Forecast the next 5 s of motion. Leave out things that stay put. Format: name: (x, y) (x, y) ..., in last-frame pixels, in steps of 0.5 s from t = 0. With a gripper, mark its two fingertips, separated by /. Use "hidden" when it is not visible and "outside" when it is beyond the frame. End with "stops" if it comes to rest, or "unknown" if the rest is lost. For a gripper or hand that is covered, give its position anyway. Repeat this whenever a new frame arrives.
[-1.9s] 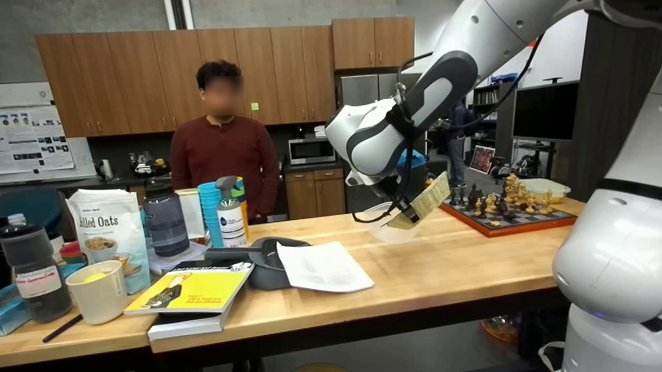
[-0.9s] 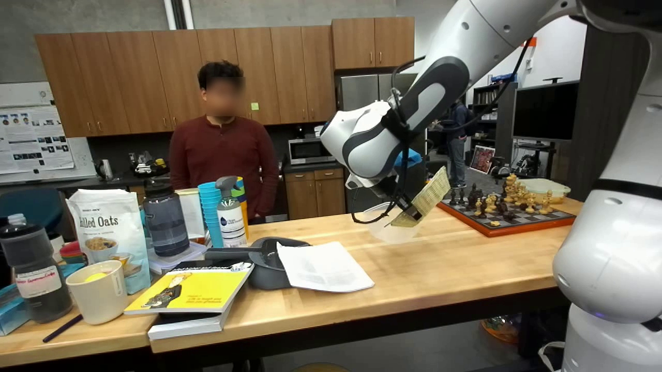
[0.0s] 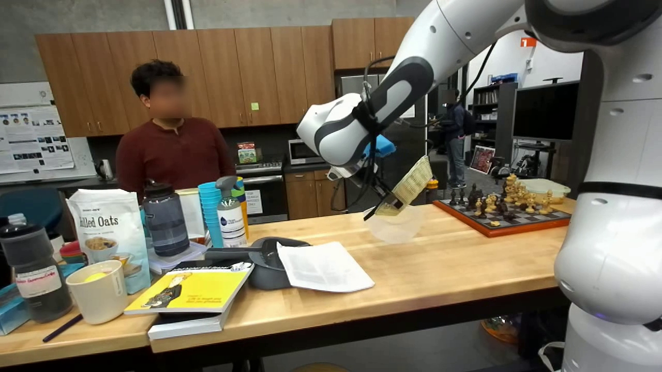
woven basket: (404, 187) (399, 185) (398, 183) (401, 178) (406, 172) (409, 175) (409, 177) (410, 172) (414, 167) (418, 165) (421, 163)
black plastic fork: (373, 211) (351, 229) (343, 236) stops
gripper: (400, 205)/(401, 206) (390, 201)/(391, 202) (390, 198)/(390, 199) (391, 191)/(391, 192) (395, 185)/(395, 186) (398, 189)/(397, 190) (393, 195)/(393, 197) (396, 193)/(395, 194) (401, 186)/(401, 188) (405, 190)/(404, 191) (412, 187)/(412, 189)

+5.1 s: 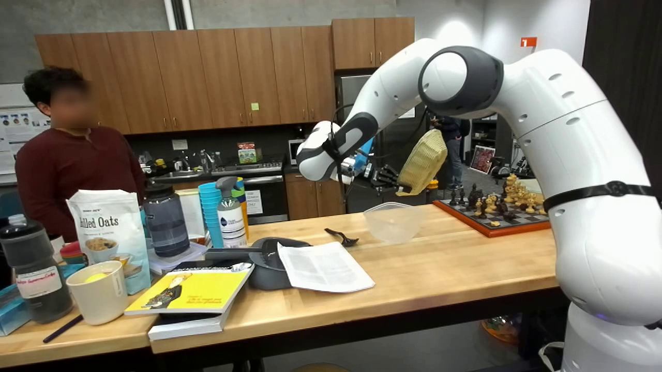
woven basket: (422, 163) (419, 166) (411, 168) (410, 168) (409, 168) (408, 167) (407, 168) stops

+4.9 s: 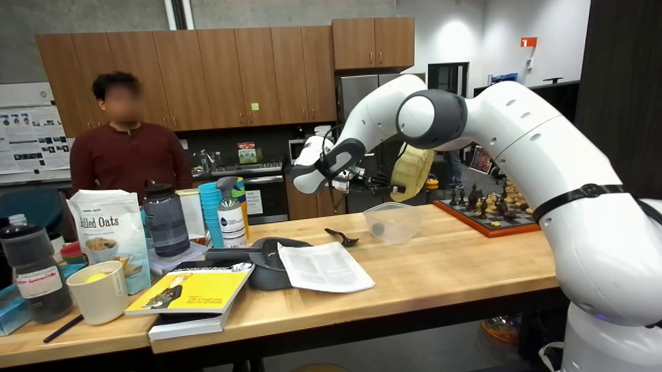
woven basket: (411, 170) (407, 176) (401, 176) (394, 170) (400, 182) (397, 184) (397, 173) (404, 165) (408, 163) (412, 162) (409, 158)
gripper: (407, 188)/(407, 189) (402, 194)/(402, 195) (397, 196)/(397, 198) (386, 185)/(386, 186) (390, 195)/(390, 196) (392, 205)/(392, 206) (385, 189)/(385, 190) (401, 180)/(400, 181) (413, 173)/(413, 174) (413, 176)/(413, 178) (408, 178)/(408, 180)

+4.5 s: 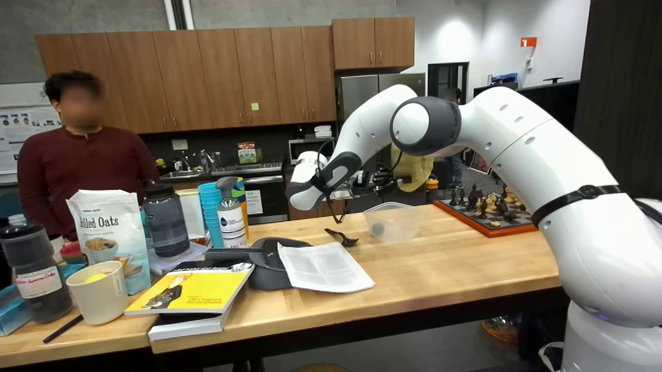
woven basket: (412, 162) (409, 158) (406, 153) (404, 150) (403, 156) (403, 155) (402, 156) (400, 158) (397, 180) (389, 199) (395, 211)
gripper: (413, 176)/(413, 178) (408, 178)/(409, 180) (404, 169)/(404, 171) (408, 158)/(408, 160) (408, 164)/(408, 166) (406, 162)/(406, 163) (404, 164)/(404, 165) (395, 175)/(395, 176) (386, 198)/(386, 199) (374, 213)/(374, 214) (379, 218)/(379, 220)

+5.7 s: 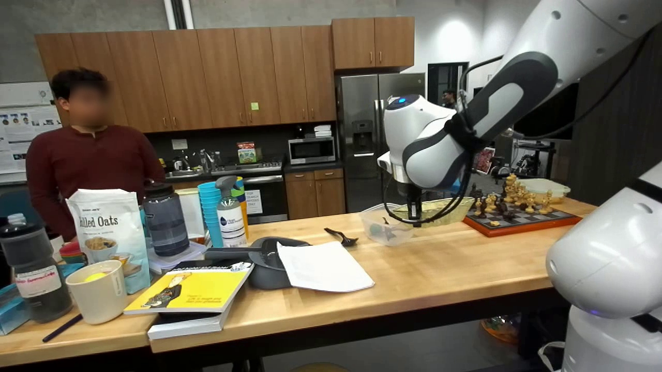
woven basket: (433, 212) (439, 214) (441, 227) (437, 237) (427, 241) (422, 241) stops
clear plastic container: (388, 224) (388, 224) (388, 224) (387, 220) (382, 213) (367, 219) stops
small red and green toy: (375, 230) (375, 230) (375, 230) (377, 227) (376, 225) (361, 227) stops
black plastic spoon: (399, 221) (399, 221) (399, 221) (398, 218) (391, 215) (376, 217) stops
dark utensil: (388, 228) (388, 228) (388, 228) (388, 224) (387, 220) (365, 222) stops
gripper: (417, 224)/(417, 226) (423, 226)/(423, 228) (424, 239)/(424, 241) (422, 248)/(422, 250) (414, 254)/(414, 256) (409, 253)/(409, 255) (409, 252)/(409, 259) (414, 250)/(415, 268) (418, 228)/(416, 249) (445, 216)/(434, 234) (468, 212)/(450, 225)

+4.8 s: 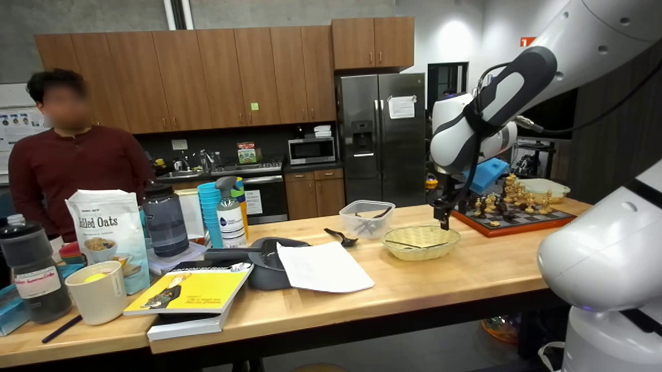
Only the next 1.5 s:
gripper: (461, 214)/(446, 229) (474, 205)/(452, 215) stops

